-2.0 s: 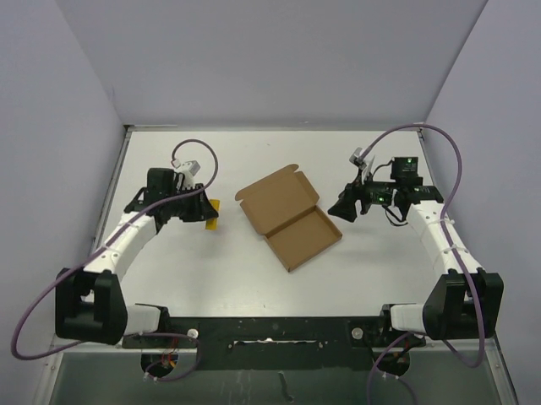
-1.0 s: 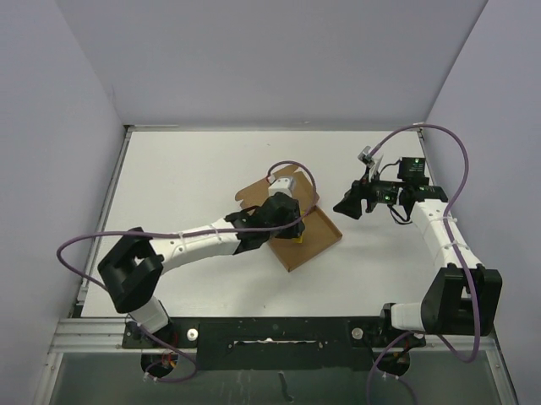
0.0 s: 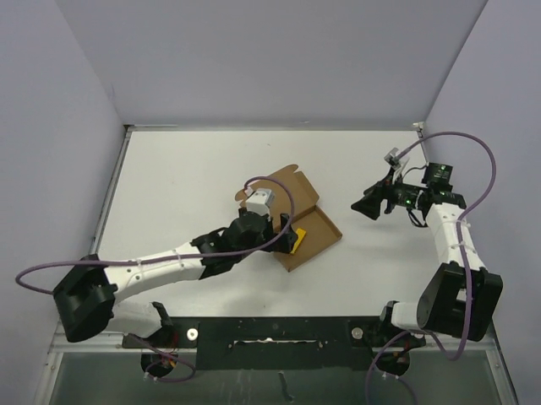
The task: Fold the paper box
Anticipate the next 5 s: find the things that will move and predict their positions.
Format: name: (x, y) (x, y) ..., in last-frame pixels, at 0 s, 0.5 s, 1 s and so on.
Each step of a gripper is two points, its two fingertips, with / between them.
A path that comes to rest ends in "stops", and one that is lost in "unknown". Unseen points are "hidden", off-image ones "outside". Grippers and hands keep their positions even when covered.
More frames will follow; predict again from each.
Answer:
brown cardboard box: (289, 218) (289, 218) (289, 218) (289, 218) (289, 218) (289, 218) (290, 218) (291, 223) (291, 228) (292, 233) (292, 235)
yellow block: (297, 240) (295, 241) (295, 241) (295, 241) (295, 241) (295, 241) (295, 241) (291, 248) (283, 253) (282, 258) (281, 260)
robot's left gripper: (268, 230)/(297, 236) (237, 241)/(261, 247) (220, 231)/(238, 227) (219, 213)/(236, 206) (240, 211)/(253, 205) (242, 210)/(251, 205) (242, 209)/(248, 206) (246, 206)/(247, 206) (256, 197)/(257, 198) (260, 200)/(261, 201) (260, 202)/(261, 202)
robot's right gripper: (353, 205)/(364, 193) (363, 206)/(375, 192) (358, 214)/(369, 200) (340, 216)/(350, 200) (336, 218)/(347, 204) (332, 220)/(343, 205) (332, 219)/(342, 205) (333, 217)/(343, 203) (331, 214)/(344, 204) (325, 206)/(332, 202) (327, 207)/(328, 206)

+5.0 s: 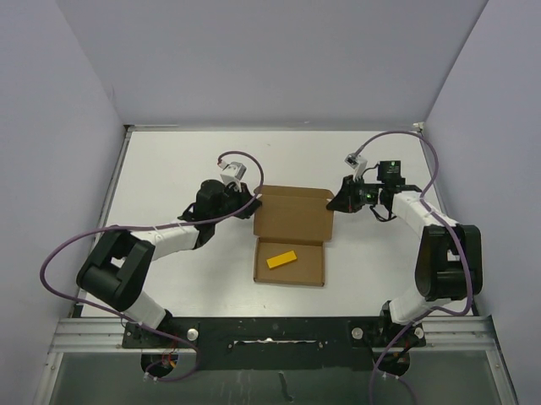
brown cardboard box: (292, 235) (297, 233) (297, 233) (298, 235) (298, 235) (297, 227) (295, 205) (295, 196) (297, 201) (299, 207) (300, 212)
yellow block: (281, 260) (289, 257) (289, 256) (290, 258) (290, 258) (289, 250) (285, 227) (284, 217) (284, 220) (287, 226) (287, 229)
robot's left gripper: (260, 202)/(261, 202) (247, 206)/(256, 206) (254, 202)/(261, 204) (254, 203)/(261, 204) (255, 206)/(260, 207) (258, 202)/(259, 202) (260, 174)/(261, 175) (263, 175)/(264, 175) (265, 179)/(266, 180) (264, 188)/(266, 188) (266, 193)/(268, 194)
robot's right gripper: (327, 207)/(328, 206) (330, 201)/(331, 200) (330, 202)/(331, 201) (330, 203)/(331, 202) (330, 203)/(331, 202) (328, 200)/(329, 199) (326, 165)/(327, 165) (327, 172)/(329, 171) (329, 177)/(330, 176) (329, 181)/(330, 180) (331, 190)/(333, 189)

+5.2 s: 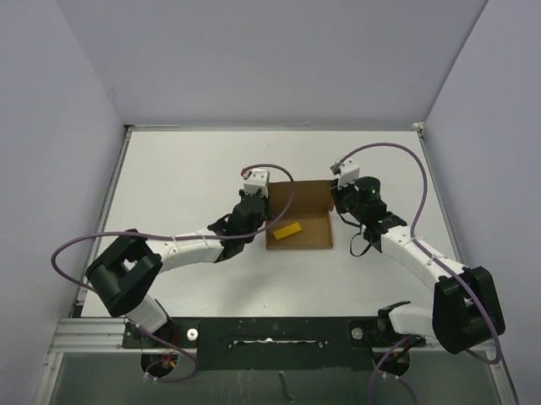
brown cardboard box: (300, 214) (299, 215) (297, 210) (293, 205) (291, 207) (290, 208) (290, 210) (290, 212) (289, 213) stops
yellow block: (287, 230) (286, 230) (283, 219) (277, 207) (274, 208) (274, 207) (275, 207) (274, 207) (273, 207) stops
robot's left gripper: (267, 196)/(268, 197) (267, 199)/(268, 199) (259, 194)/(261, 195) (256, 189)/(257, 190) (257, 190)/(258, 190) (257, 193)/(259, 194) (258, 198)/(259, 198) (257, 200)/(259, 200) (255, 204)/(257, 204) (255, 207)/(257, 207) (254, 208)/(255, 209)
robot's right gripper: (332, 193)/(334, 192) (332, 196)/(334, 196) (324, 187)/(326, 186) (320, 177)/(322, 176) (320, 184)/(322, 183) (320, 189)/(322, 188) (319, 193)/(321, 192) (318, 194)/(321, 193) (315, 193)/(318, 192) (315, 197)/(318, 195) (314, 200)/(316, 199)

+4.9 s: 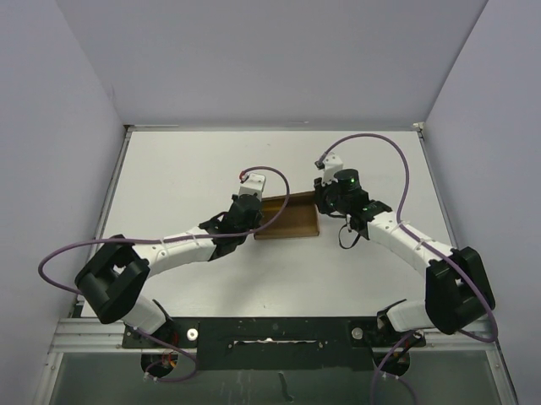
robot's left gripper: (254, 208)/(255, 209) (251, 208)/(253, 208) (251, 207)/(253, 207) (249, 206)/(251, 206) (244, 204)/(246, 204) (245, 200)/(247, 201) (247, 201)/(248, 202) (250, 205)/(251, 205) (253, 208)/(255, 208) (257, 204)/(259, 205) (259, 202)/(261, 203)
robot's right gripper: (314, 199)/(317, 198) (309, 195)/(313, 194) (311, 198)/(315, 196) (307, 186)/(309, 185) (302, 185)/(305, 184) (302, 189)/(306, 187) (304, 192)/(308, 190) (308, 199)/(311, 198) (309, 217)/(314, 215) (313, 212)/(330, 198) (323, 215)/(337, 201)

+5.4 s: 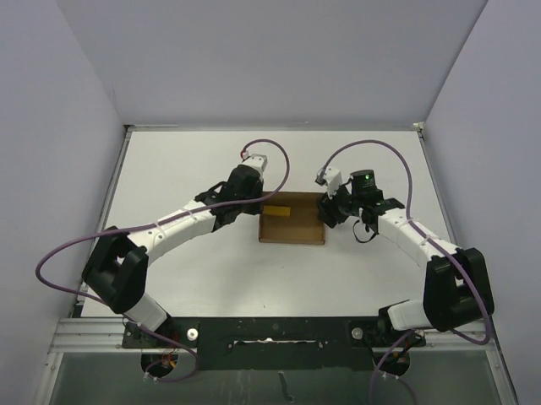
brown cardboard box: (292, 218) (292, 217) (289, 211) (285, 208) (285, 209) (284, 203) (285, 195) (285, 187) (281, 190) (274, 195) (275, 200)
yellow block: (276, 211) (277, 211) (273, 207) (269, 204) (269, 206) (269, 201) (269, 195) (269, 189) (266, 190) (260, 190) (261, 196)
robot's left gripper: (259, 202)/(260, 203) (261, 201)/(262, 201) (253, 199)/(264, 201) (236, 202)/(253, 204) (246, 195)/(254, 198) (251, 195)/(252, 195) (255, 183)/(256, 184) (253, 182)/(255, 182) (253, 186)/(254, 186) (261, 196)/(262, 196) (227, 205)/(239, 206)
robot's right gripper: (320, 216)/(328, 206) (328, 203)/(329, 201) (322, 194)/(324, 193) (319, 193)/(320, 192) (318, 193)/(319, 192) (317, 193)/(319, 191) (317, 178)/(318, 177) (312, 170)/(314, 169) (312, 175)/(313, 174) (303, 186)/(304, 185) (310, 184)/(311, 183)

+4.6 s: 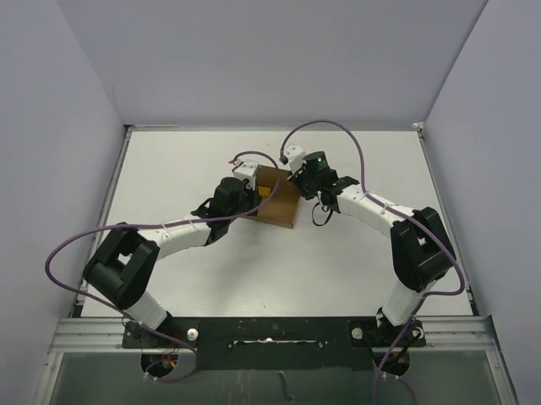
brown cardboard box: (272, 196) (277, 202) (283, 212) (284, 218) (284, 219) (284, 219) (283, 218) (281, 217) stops
yellow block: (259, 191) (262, 199) (267, 212) (267, 220) stops
robot's left gripper: (258, 197)/(261, 198) (220, 207)/(236, 208) (228, 196)/(243, 203) (225, 208)/(235, 210) (235, 217)/(245, 221) (237, 212)/(247, 216) (244, 209)/(246, 210) (242, 203)/(246, 205) stops
robot's right gripper: (303, 186)/(305, 184) (311, 185)/(312, 183) (313, 189)/(314, 187) (312, 191)/(313, 190) stops

